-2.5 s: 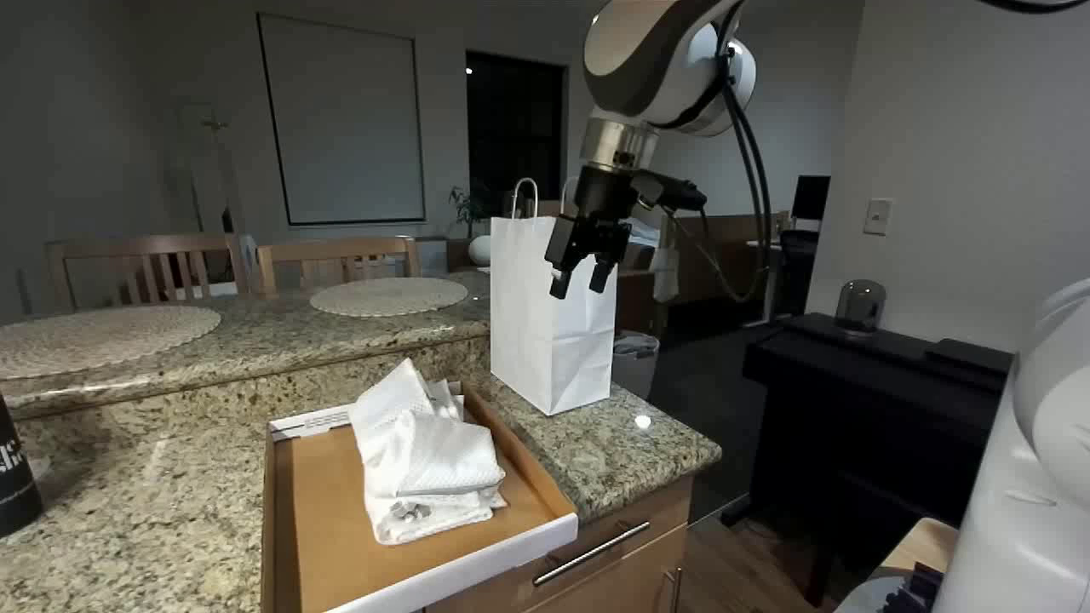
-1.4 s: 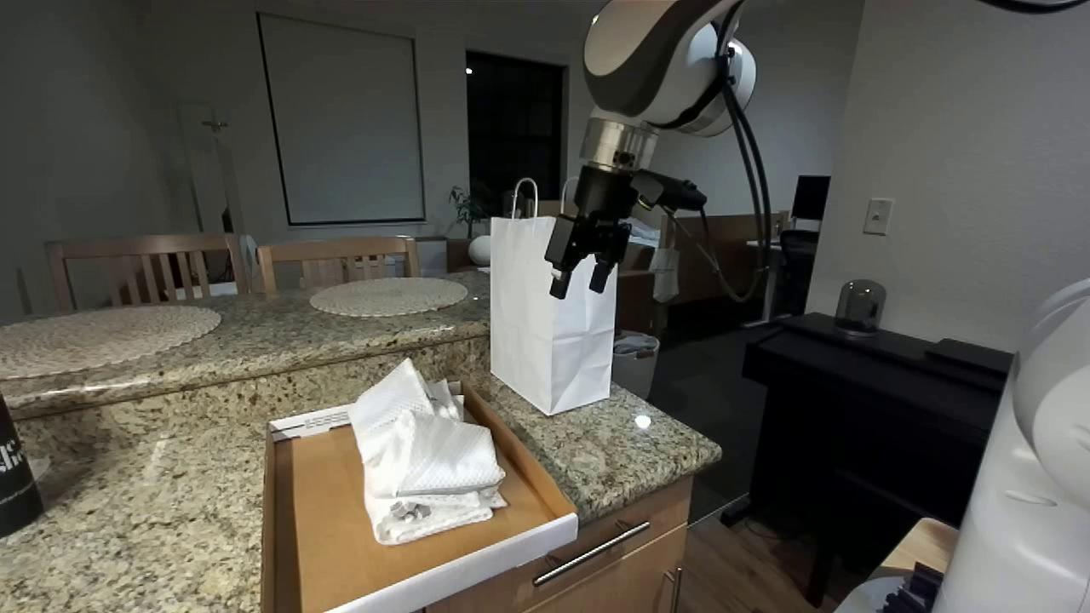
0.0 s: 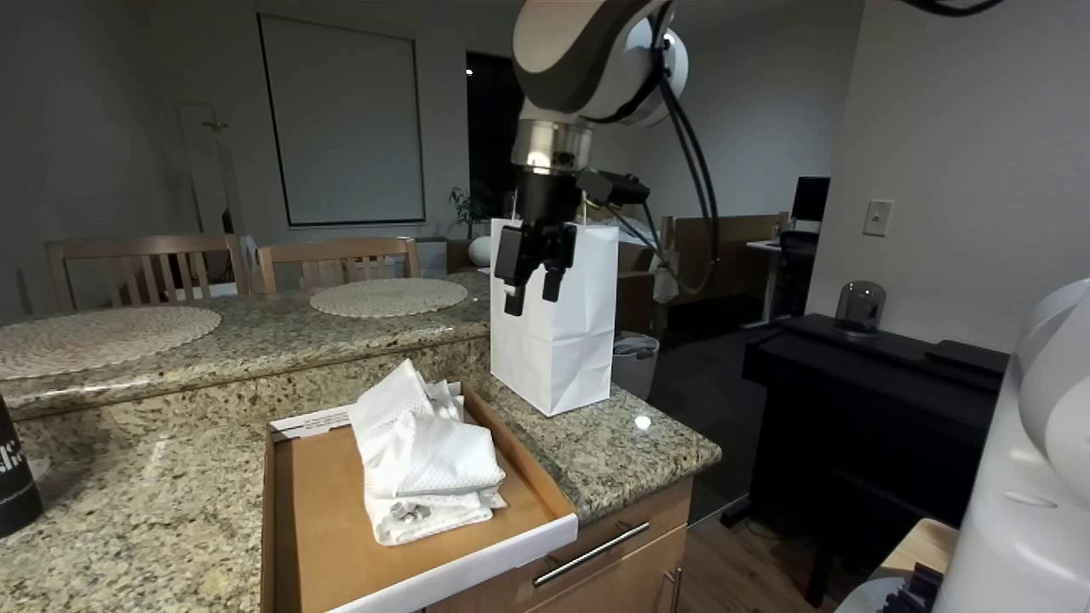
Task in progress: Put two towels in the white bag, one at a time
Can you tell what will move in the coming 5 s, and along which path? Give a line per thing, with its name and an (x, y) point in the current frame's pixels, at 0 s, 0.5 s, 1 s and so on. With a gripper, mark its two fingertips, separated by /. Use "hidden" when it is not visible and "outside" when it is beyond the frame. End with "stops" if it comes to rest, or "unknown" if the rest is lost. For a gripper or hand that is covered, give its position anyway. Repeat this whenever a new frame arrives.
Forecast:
gripper: (551, 300)/(516, 313) (464, 353)/(423, 383) (445, 405)/(403, 452) (437, 429)/(399, 482) (435, 403)/(390, 452) (444, 438)/(398, 494) (439, 447)/(392, 505) (433, 451)/(384, 511) (439, 446)/(389, 498) (430, 440)/(380, 488) (434, 466)/(389, 515)

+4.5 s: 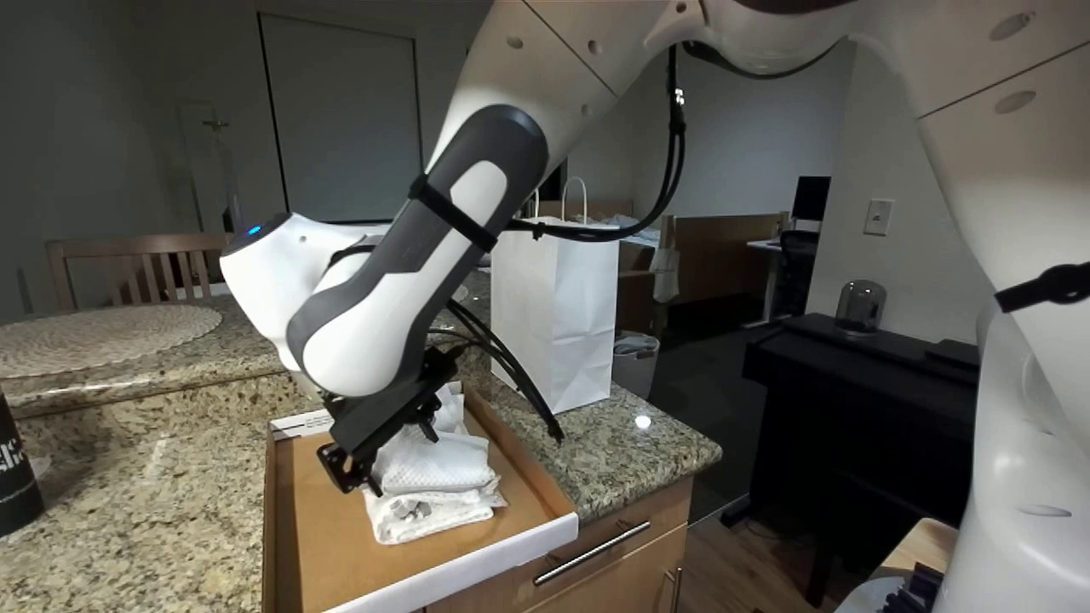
white textured towel: (429, 456) (429, 466) (431, 463) (433, 457) (434, 441) (446, 356) (491, 251) (485, 203) (511, 175) (547, 148) (542, 157)
gripper: (431, 441)/(380, 489) (433, 467)/(390, 514) (426, 467)/(405, 488) (415, 467)/(409, 472) (418, 441)/(412, 446) (424, 362)/(418, 366) (479, 234)/(474, 237) (466, 220)/(461, 222) (503, 96)/(497, 97) (556, 115)/(551, 114) (533, 155)/(529, 155)

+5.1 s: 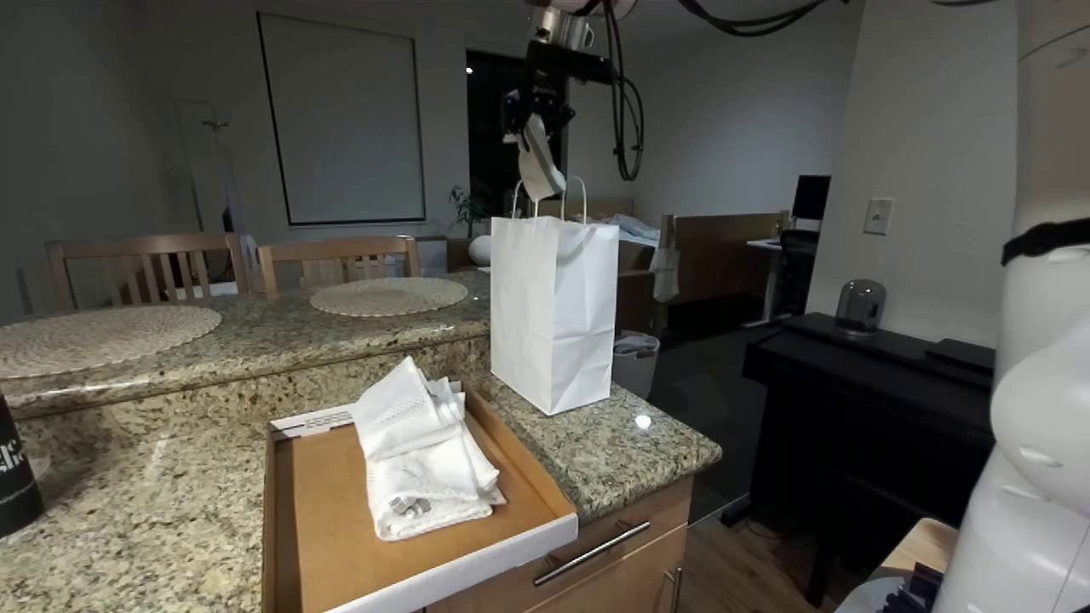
gripper: (531, 158)/(526, 157) (549, 163)/(531, 160) (542, 119)/(502, 108) (489, 135)/(434, 128) (457, 273)/(395, 292) (400, 335)/(339, 381) (369, 352)/(307, 394) (396, 375)/(343, 417) (376, 390)/(318, 424) (365, 390)/(306, 425) (384, 410)/(335, 447)

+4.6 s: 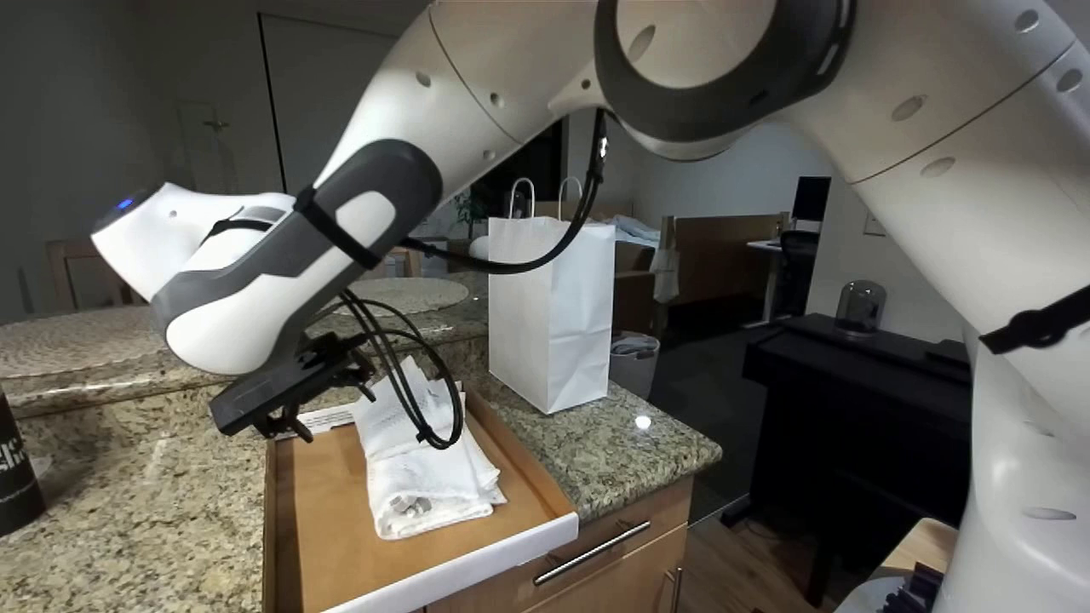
white textured towel: (407, 410) (417, 410) (427, 410) (435, 409) (442, 406) (444, 398) (443, 386) (442, 374) (425, 338) (404, 289) (429, 203)
folded white towel with grey mark: (431, 477) (432, 475) (432, 474) (435, 472) (438, 469) (441, 467) (445, 464) stops
shallow cardboard tray: (404, 501) (404, 500) (405, 499) (407, 498) (411, 496) (416, 494) (421, 492) stops
gripper: (369, 397)/(312, 433) (390, 406)/(344, 443) (434, 396)/(400, 436) (434, 398)/(400, 438) (445, 405)/(410, 443) (454, 409)/(430, 435) (459, 413)/(452, 422) (442, 389)/(437, 394) (412, 330)/(406, 335) (397, 270)/(389, 274) (431, 175)/(424, 179)

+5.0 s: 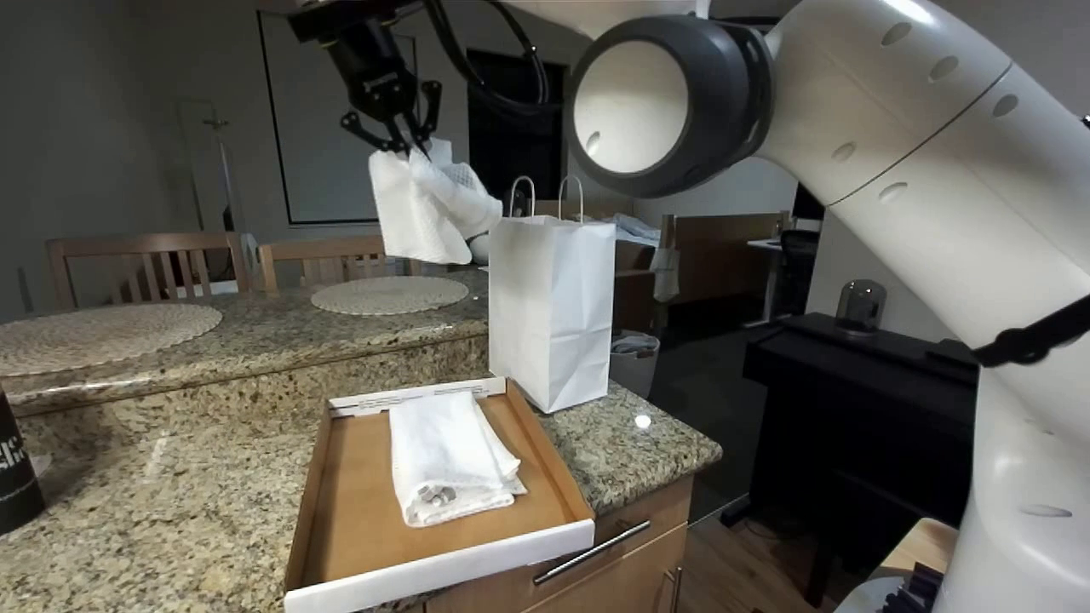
white textured towel: (429, 203) (479, 179) (529, 156) hidden hidden hidden hidden hidden hidden hidden hidden
gripper: (431, 175)/(424, 179) (491, 94)/(483, 95) (561, 96)/(554, 95) (539, 169)/(533, 168) (514, 179)/(508, 179) (533, 176)/(509, 176) (543, 164)/(498, 163) (537, 121)/(488, 121) (517, 78)/(460, 82) (464, 60)/(399, 61) (442, 55)/(373, 54)

